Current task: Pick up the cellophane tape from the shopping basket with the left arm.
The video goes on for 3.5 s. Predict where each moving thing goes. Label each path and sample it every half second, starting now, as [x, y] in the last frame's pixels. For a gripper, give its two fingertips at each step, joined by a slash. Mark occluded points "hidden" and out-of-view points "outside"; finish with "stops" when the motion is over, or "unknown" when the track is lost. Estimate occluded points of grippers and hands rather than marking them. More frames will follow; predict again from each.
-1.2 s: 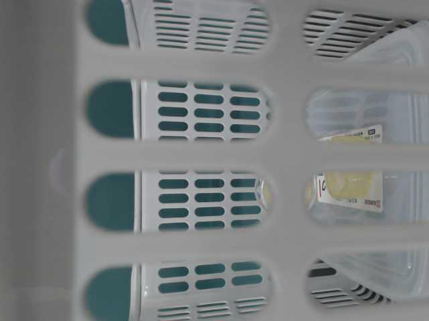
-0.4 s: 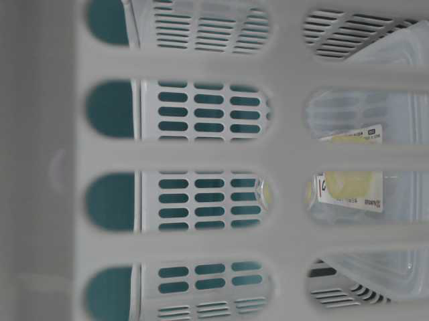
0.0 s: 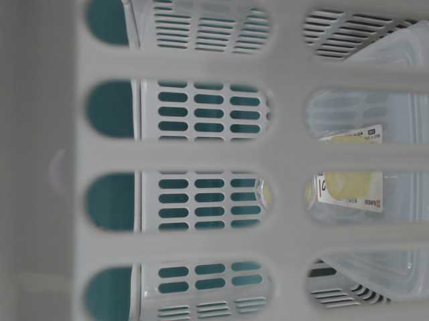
yellow cellophane tape roll: [349, 167] [349, 167] [349, 167] [349, 167] [351, 165] [349, 170] [185, 175] [90, 177]
black robot gripper: outside [174, 194]/[169, 181] [285, 167]/[274, 155] [350, 165]/[329, 146] [389, 169]/[367, 150] [375, 166]/[361, 155] [204, 165]/[193, 154] [106, 164]/[97, 154]

